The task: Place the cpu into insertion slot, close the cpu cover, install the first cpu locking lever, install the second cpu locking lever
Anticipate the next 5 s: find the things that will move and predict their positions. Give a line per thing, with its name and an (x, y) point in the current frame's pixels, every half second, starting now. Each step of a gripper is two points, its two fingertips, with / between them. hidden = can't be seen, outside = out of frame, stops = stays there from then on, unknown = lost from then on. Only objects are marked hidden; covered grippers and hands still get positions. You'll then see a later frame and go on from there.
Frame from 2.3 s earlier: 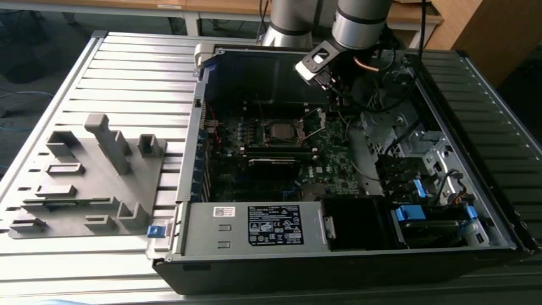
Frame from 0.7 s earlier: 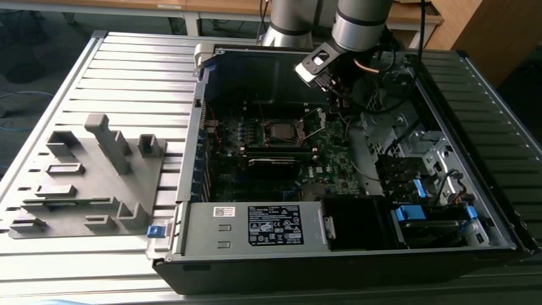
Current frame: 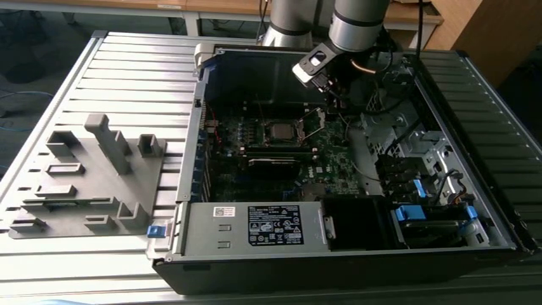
metal CPU socket cover: (313, 124) (311, 123) (309, 122) (306, 121) (302, 120) (297, 121) (284, 130) stops
gripper: (329, 116)/(329, 115) (326, 116)/(326, 116) (322, 116)/(322, 116) (317, 116)/(317, 116) (311, 116)/(311, 116) (306, 117)/(306, 116) (302, 117)/(302, 116) stops

